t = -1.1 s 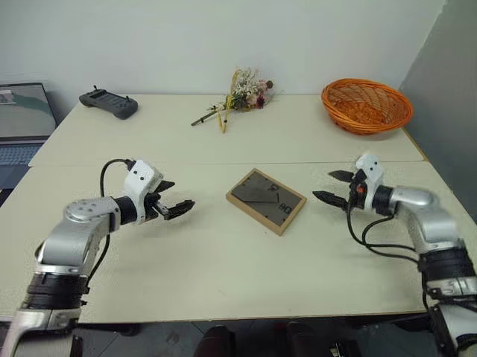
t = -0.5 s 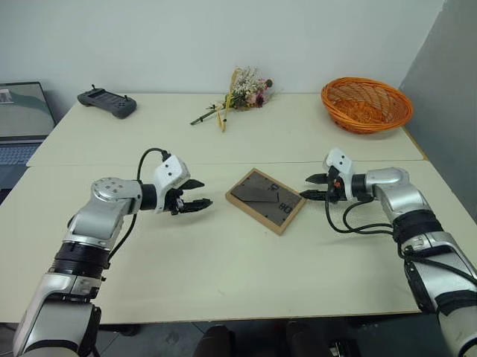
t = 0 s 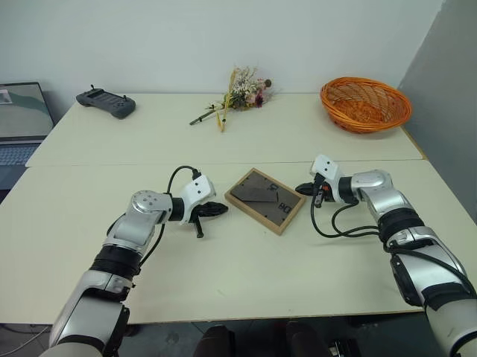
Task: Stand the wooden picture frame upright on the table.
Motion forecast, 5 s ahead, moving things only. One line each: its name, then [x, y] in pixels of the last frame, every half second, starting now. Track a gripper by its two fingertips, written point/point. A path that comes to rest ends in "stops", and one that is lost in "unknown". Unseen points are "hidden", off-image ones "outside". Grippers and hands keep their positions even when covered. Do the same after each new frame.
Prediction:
wooden picture frame: [265, 201] [253, 199] [251, 199] [250, 199] [243, 200] [240, 199] [242, 178] [245, 162] [246, 166] [248, 172] [247, 180]
left gripper: [227, 207]/[228, 209] [229, 196]/[230, 198] [222, 209]/[223, 213] [217, 203]/[220, 201] [227, 211]/[233, 206] [232, 211]/[236, 209] [235, 193]/[238, 190] [238, 179]/[241, 176] [239, 182]/[242, 180] [239, 187]/[242, 184] [234, 192]/[239, 189]
right gripper: [296, 188]/[295, 190] [278, 210]/[277, 213] [291, 195]/[291, 196] [283, 190]/[282, 192] [270, 199]/[269, 200] [274, 199]/[274, 200] [267, 168]/[262, 178] [260, 143]/[250, 161] [252, 144]/[235, 169] [282, 155]/[275, 182] [282, 155]/[282, 186]

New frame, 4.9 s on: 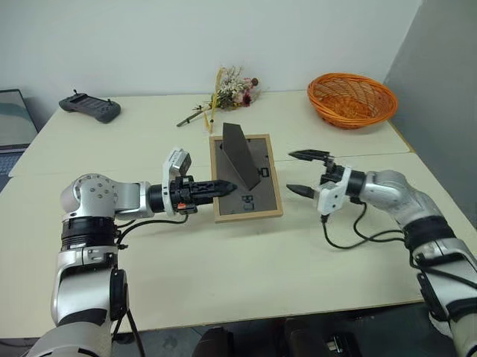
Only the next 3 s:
wooden picture frame: [246, 178] [251, 190] [254, 168] [257, 146] [251, 139] [251, 158] [251, 166]
left gripper: [233, 190]/[238, 187] [238, 202]/[242, 199] [220, 189]/[232, 192] [202, 177]/[222, 185] [192, 169]/[218, 184] [197, 176]/[222, 192] [198, 180]/[221, 196]
right gripper: [288, 154]/[285, 186] [262, 157]/[267, 185] [264, 156]/[263, 176] [266, 155]/[259, 167] [260, 161]/[250, 169] [270, 181]/[259, 194] [292, 192]/[280, 207]

